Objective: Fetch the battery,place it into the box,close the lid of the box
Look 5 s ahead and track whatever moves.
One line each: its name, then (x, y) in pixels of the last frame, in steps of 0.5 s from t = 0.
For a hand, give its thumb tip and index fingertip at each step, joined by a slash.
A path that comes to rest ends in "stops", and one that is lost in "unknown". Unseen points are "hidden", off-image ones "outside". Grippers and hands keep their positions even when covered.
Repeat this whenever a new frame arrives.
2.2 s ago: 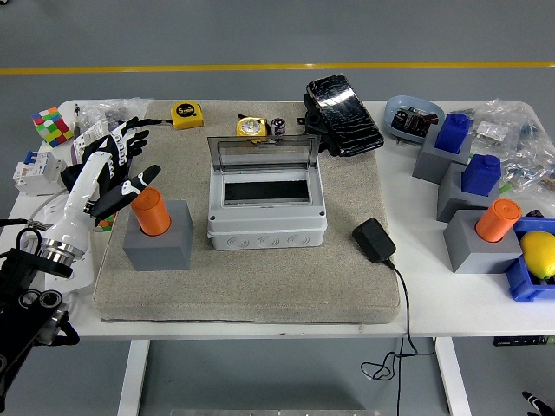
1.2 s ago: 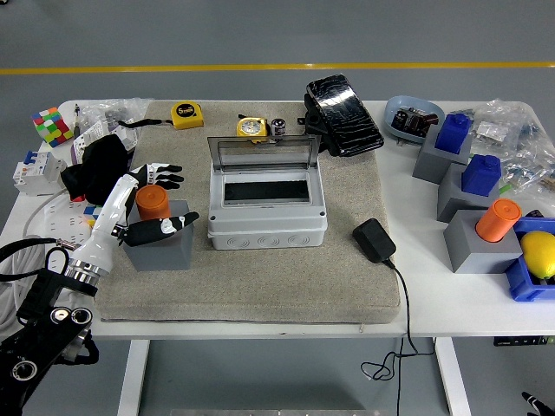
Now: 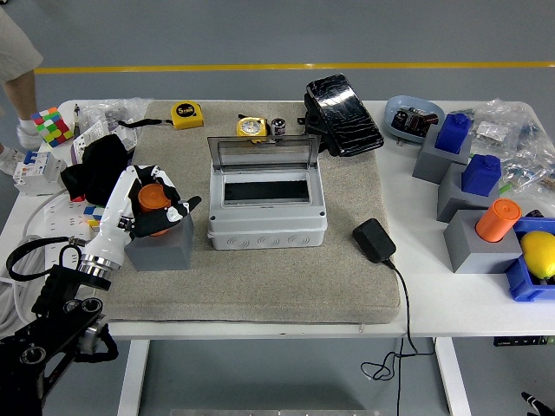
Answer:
orange cylindrical battery: (156, 209) (185, 177) (253, 175) (277, 184) (279, 189) (279, 192) hidden (300, 191) stops
tinted transparent box lid: (264, 153) (264, 153) (264, 153) (264, 153) (264, 152) (265, 152) (265, 152) (266, 152) (267, 153) (267, 160) (264, 175)
left robot hand: (199, 199)/(178, 196) (236, 180)/(212, 172) (297, 197)/(283, 163) (320, 210)/(310, 156) (323, 212)/(321, 160) (326, 210)/(331, 164) (335, 191)/(336, 143) (328, 145)/(315, 96) (306, 142)/(287, 102) (304, 174)/(289, 139) (296, 194)/(282, 163)
human hand on the left: outside outside (56, 90)/(54, 99) (98, 74)/(91, 81) (138, 58)/(131, 65) (167, 47)/(162, 55) (166, 52)/(162, 61) (167, 50)/(162, 59) (169, 51)/(164, 60) (171, 53)/(167, 62) (173, 54)/(168, 62)
human hand on the right: outside outside (239, 11)/(237, 23) (276, 68)/(282, 84) (292, 117)/(309, 141) (298, 151)/(325, 185) (299, 152)/(325, 190) (299, 154)/(325, 190) stops

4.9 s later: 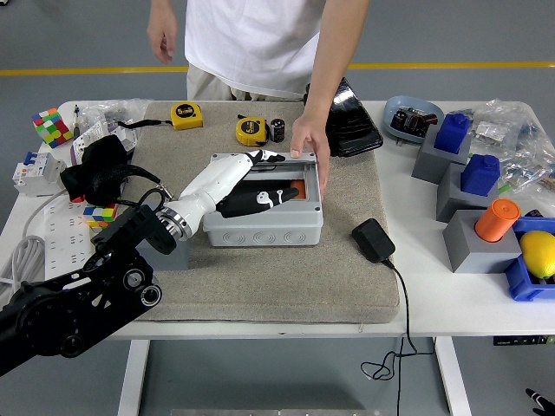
tinted transparent box lid: (264, 172) (265, 184) stops
left robot hand: (297, 192)/(284, 159) (283, 184)/(270, 156) (231, 133)/(222, 113) (148, 83)/(149, 74) (108, 74)/(113, 67) (98, 79)/(104, 75) (98, 91)/(105, 89) (100, 98)/(108, 96) (105, 98)/(112, 96) (110, 97)/(116, 94) (110, 96)/(116, 93)
right robot hand: (533, 409)/(526, 390) (533, 408)/(526, 389) (532, 407)/(525, 388) (534, 405)/(527, 385) (531, 405)/(525, 385) (525, 410)/(519, 391) (516, 414)/(509, 399) (512, 414)/(504, 404) (512, 414)/(505, 402) (512, 414)/(505, 398) (513, 414)/(507, 397)
human hand on the left: (173, 54)/(167, 62) (167, 46)/(163, 54) (157, 35)/(154, 41) outside outside outside outside outside outside outside outside
human hand on the right: (296, 155)/(323, 190) (297, 156)/(324, 186) (191, 110)/(209, 130) (33, 42)/(36, 55) outside outside outside outside outside outside outside

